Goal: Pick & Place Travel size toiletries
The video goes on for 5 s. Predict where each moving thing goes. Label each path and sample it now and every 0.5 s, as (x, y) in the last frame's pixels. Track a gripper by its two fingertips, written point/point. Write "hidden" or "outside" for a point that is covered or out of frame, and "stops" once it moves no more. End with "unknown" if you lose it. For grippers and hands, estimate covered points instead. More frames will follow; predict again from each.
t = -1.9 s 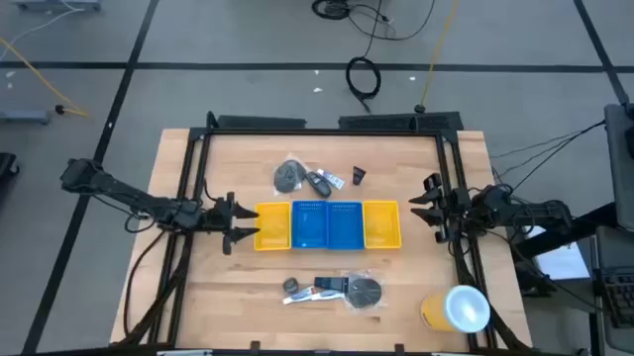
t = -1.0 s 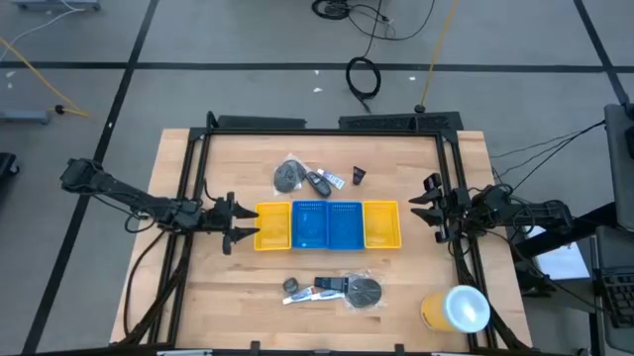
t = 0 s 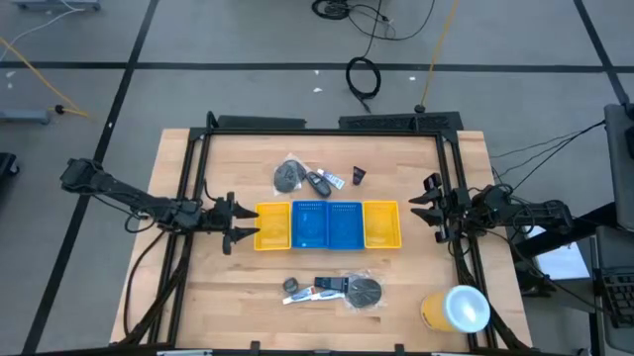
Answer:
small black tube: (359, 175) (359, 175) (359, 175) (359, 175) (359, 175) (359, 175) (359, 175) (359, 175) (358, 176) (354, 174) (342, 177)
robot's left gripper: (260, 217)/(260, 230) (261, 216)/(260, 229) (259, 207)/(259, 221) (255, 188)/(259, 200) stops
robot's right gripper: (407, 212)/(406, 205) (410, 210)/(408, 203) (413, 197)/(413, 190) (380, 181)/(383, 175) (358, 176)/(364, 167) (357, 174)/(365, 164) (357, 176)/(365, 166) (355, 176)/(363, 167) (356, 171)/(360, 167) (358, 168)/(358, 168) (349, 166)/(349, 166)

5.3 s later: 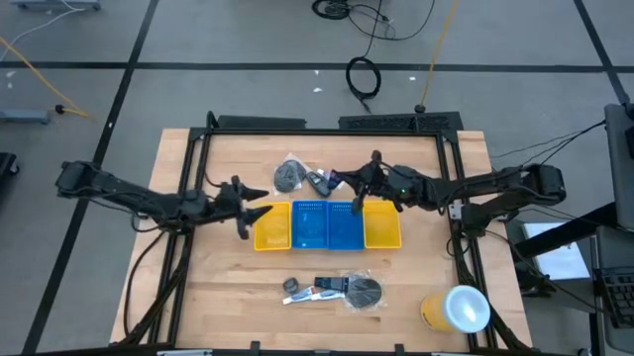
small black tube: (334, 180) (330, 195) (327, 208) (327, 208) (328, 209) (324, 211) (316, 215) (308, 219) hidden hidden hidden
robot's left gripper: (272, 194)/(274, 208) (306, 200)/(309, 214) (328, 204)/(330, 219) (330, 207)/(332, 222) (331, 213)/(331, 220) (320, 217)/(322, 223) (303, 224)/(306, 229) (302, 222)/(307, 232) (311, 221)/(314, 232) (315, 224)/(317, 236) (315, 224)/(317, 236)
robot's right gripper: (338, 173)/(338, 173) (333, 194)/(333, 194) (333, 201)/(333, 201) (333, 201)/(333, 201) (333, 201)/(333, 201) (337, 201)/(337, 198) (341, 202)/(342, 198) (342, 204)/(343, 199) (340, 238)/(339, 233) (344, 275)/(343, 270) (341, 292)/(340, 288)

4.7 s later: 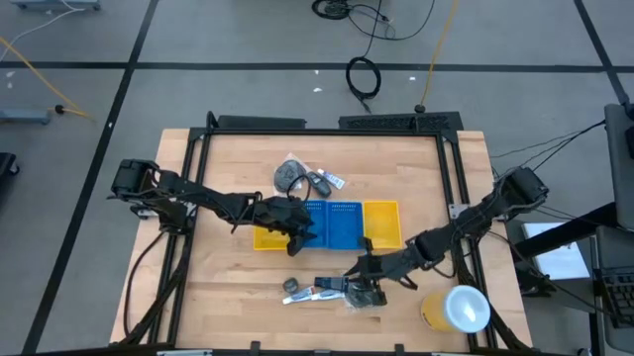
dark grey toiletry tube: (331, 284) (331, 284) (331, 284) (329, 283) (327, 282) (325, 278) (323, 280) (320, 279) (323, 253) (329, 230) (328, 230)
robot's left gripper: (315, 224)/(317, 236) (315, 224)/(317, 236) (315, 224)/(317, 236) (315, 224)/(317, 236) (315, 224)/(317, 236) (315, 224)/(317, 236) (315, 224)/(317, 236) (316, 223)/(318, 235) (325, 220)/(326, 233) (330, 222)/(329, 235) (332, 221)/(331, 235)
robot's right gripper: (345, 282)/(344, 277) (338, 295)/(337, 288) (339, 298)/(337, 283) (339, 288)/(338, 274) (337, 289)/(336, 275) (336, 286)/(336, 276) (336, 283)/(336, 283) (333, 279)/(333, 279) (340, 255)/(340, 255) (346, 233)/(346, 233) (345, 231)/(345, 231)

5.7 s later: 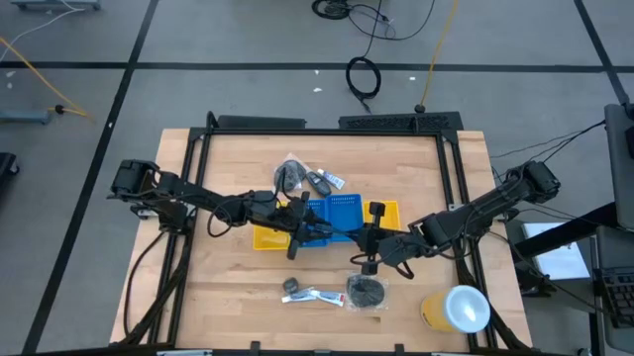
dark grey toiletry tube: (328, 229) (319, 228) (310, 226) (301, 224) (306, 227) stops
robot's left gripper: (332, 230)/(330, 237) (329, 226)/(328, 233) (304, 206)/(306, 212) (300, 208)/(302, 214) (297, 204)/(303, 218) stops
robot's right gripper: (345, 232)/(345, 232) (350, 232)/(350, 229) (352, 233)/(353, 227) (351, 234)/(352, 227) (351, 234)/(352, 227) (352, 261)/(351, 254) (368, 294)/(366, 288) (366, 301)/(365, 294) (376, 301)/(375, 295) (380, 297)/(380, 291) (384, 300)/(384, 287)

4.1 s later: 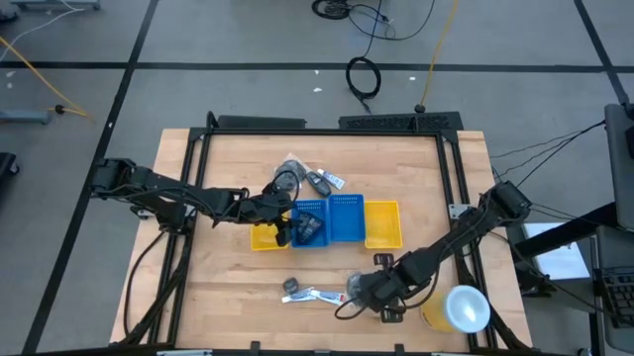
dark round pad in plastic wrap: (365, 289) (364, 288) (364, 288) (363, 287) (362, 286) (360, 282) (355, 270) (350, 255) (344, 235) (337, 215) (334, 210)
robot's left gripper: (298, 206)/(303, 221) (298, 206)/(303, 221) (298, 206)/(303, 221) (298, 206)/(303, 221) (298, 206)/(303, 221) (298, 206)/(303, 221) (299, 206)/(303, 221) (313, 212)/(315, 227) (317, 206)/(320, 219) (320, 195)/(323, 206) (326, 199)/(329, 209)
robot's right gripper: (378, 299)/(378, 292) (380, 298)/(380, 290) (383, 301)/(383, 288) (384, 300)/(384, 287) (387, 289)/(387, 283) (386, 283)/(386, 283) (374, 276)/(374, 276) (359, 251)/(359, 251) (352, 218)/(352, 218) (348, 212)/(348, 212) (348, 207)/(348, 207)

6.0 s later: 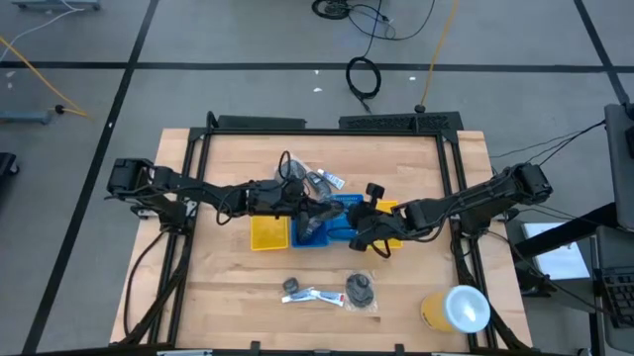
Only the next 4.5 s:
dark round pad in plastic wrap: (330, 209) (312, 206) (270, 209) (266, 212) (264, 217) (265, 222) hidden hidden (268, 233) (268, 233)
robot's left gripper: (328, 207)/(328, 207) (313, 204)/(313, 204) (273, 206)/(273, 207) (264, 211)/(265, 212) (266, 211)/(267, 212) (266, 217)/(266, 218) (265, 223)/(265, 226) (264, 220)/(266, 230) (273, 213)/(276, 227) (271, 185)/(276, 196)

